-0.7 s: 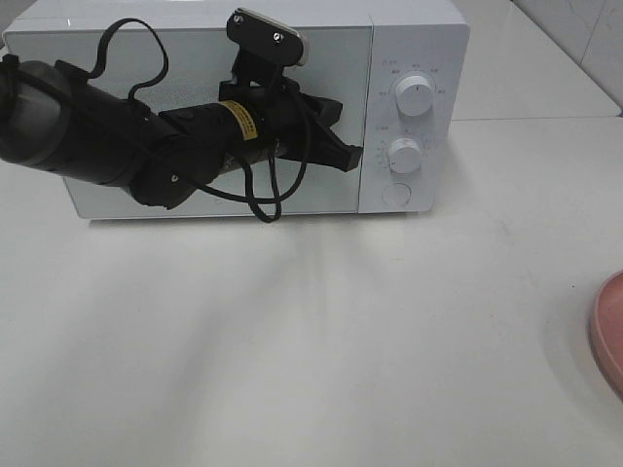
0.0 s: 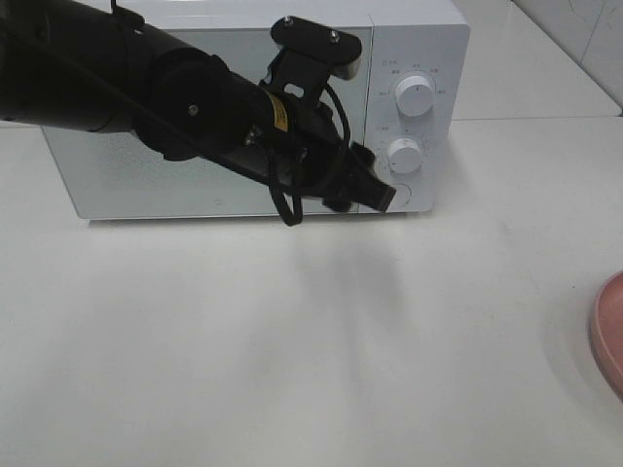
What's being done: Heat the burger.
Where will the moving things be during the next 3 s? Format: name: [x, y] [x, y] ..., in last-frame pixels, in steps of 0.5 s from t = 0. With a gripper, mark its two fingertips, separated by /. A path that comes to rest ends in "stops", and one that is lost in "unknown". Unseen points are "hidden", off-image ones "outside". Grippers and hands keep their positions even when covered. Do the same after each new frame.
black robot gripper: [388, 201]/[370, 160] [298, 307]/[318, 246] [145, 230]/[160, 198] outside outside outside outside

